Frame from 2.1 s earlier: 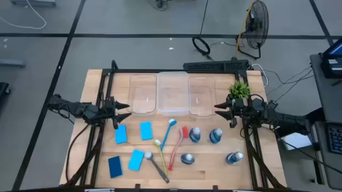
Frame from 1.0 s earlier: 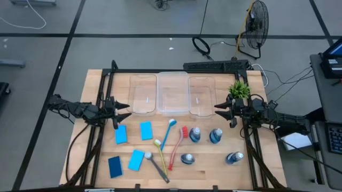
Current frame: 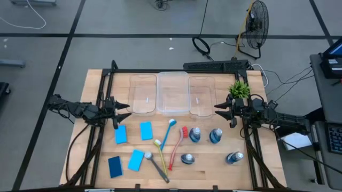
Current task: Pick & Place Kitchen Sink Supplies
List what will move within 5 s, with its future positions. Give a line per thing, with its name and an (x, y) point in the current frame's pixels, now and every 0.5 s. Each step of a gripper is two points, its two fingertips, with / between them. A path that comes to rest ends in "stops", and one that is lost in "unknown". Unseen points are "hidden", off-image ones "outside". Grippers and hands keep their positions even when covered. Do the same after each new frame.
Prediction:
robot's right gripper: (215, 111)/(215, 107) (216, 110)/(215, 106) (225, 103)/(223, 100) (216, 105)/(215, 102) (223, 123)/(223, 119) (228, 129)/(229, 126) (227, 129)/(229, 126) (224, 129)/(226, 124) (217, 134)/(220, 125) (215, 129)/(220, 120) (220, 131)/(223, 120)

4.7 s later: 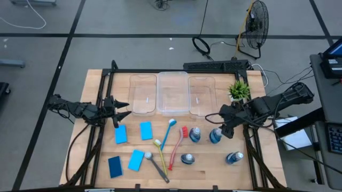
blue dish soap bottle: (215, 136) (215, 136) (215, 136) (215, 136) (215, 136) (215, 136) (215, 136) (216, 135) (218, 134) (218, 129) (215, 120)
robot's right gripper: (219, 128)/(223, 118) (218, 133)/(221, 122) (216, 136)/(219, 126) (216, 136)/(219, 126) (215, 136)/(219, 127) (213, 138)/(217, 130) (214, 137)/(216, 132) (214, 136)/(216, 132) (216, 134)/(218, 131) (219, 128)/(218, 125) (219, 121)/(217, 117)

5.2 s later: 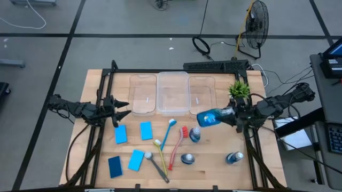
blue dish soap bottle: (214, 116) (217, 94) (215, 90) (214, 88) (211, 86) (209, 86) (208, 87) (207, 87) stops
robot's right gripper: (216, 116)/(215, 112) (217, 95)/(220, 91) (212, 91)/(215, 87) (212, 87)/(216, 85) (207, 84)/(211, 82) (206, 86)/(210, 84) (204, 85)/(208, 83) (204, 89)/(209, 87) (203, 88)/(208, 86) (203, 89)/(209, 86) (203, 87)/(210, 83)

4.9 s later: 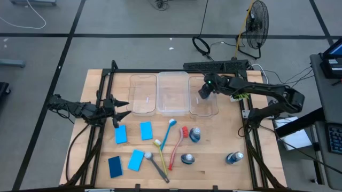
robot's right gripper: (203, 88)/(210, 84) (205, 83)/(213, 79) (206, 89)/(211, 84) (212, 102)/(216, 97) (214, 104)/(218, 100) (217, 117)/(220, 112) (224, 130)/(226, 124) (234, 145)/(236, 137) (241, 155)/(241, 145) (248, 155)/(245, 144) (245, 157)/(240, 146)

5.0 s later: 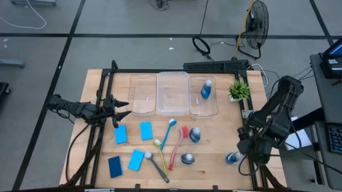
blue dish soap bottle: (234, 158) (234, 158) (234, 158) (234, 158) (234, 158) (234, 158) (234, 157) (231, 154) (227, 149) (224, 143) (219, 135)
robot's right gripper: (245, 157)/(240, 146) (240, 162)/(235, 150) (239, 163)/(234, 151) (238, 164)/(234, 153) (238, 164)/(233, 153) (238, 164)/(233, 153) (237, 162)/(233, 154) (236, 162)/(233, 156) (231, 157)/(229, 151) (225, 146)/(224, 141) (222, 136)/(220, 131)

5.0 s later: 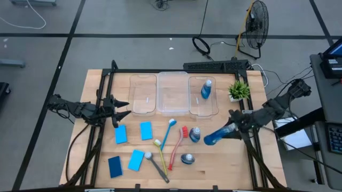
blue dish soap bottle: (219, 135) (213, 106) (212, 94) (209, 96) (207, 96) (202, 95) (198, 93) (196, 91) stops
robot's right gripper: (222, 136)/(220, 131) (214, 108)/(215, 104) (212, 94)/(215, 91) (208, 97)/(212, 94) (206, 98)/(210, 95) (201, 93)/(205, 91) (195, 91)/(199, 90) (194, 90)/(198, 90) (193, 90)/(199, 89) (191, 89)/(198, 88) (193, 82)/(200, 81)

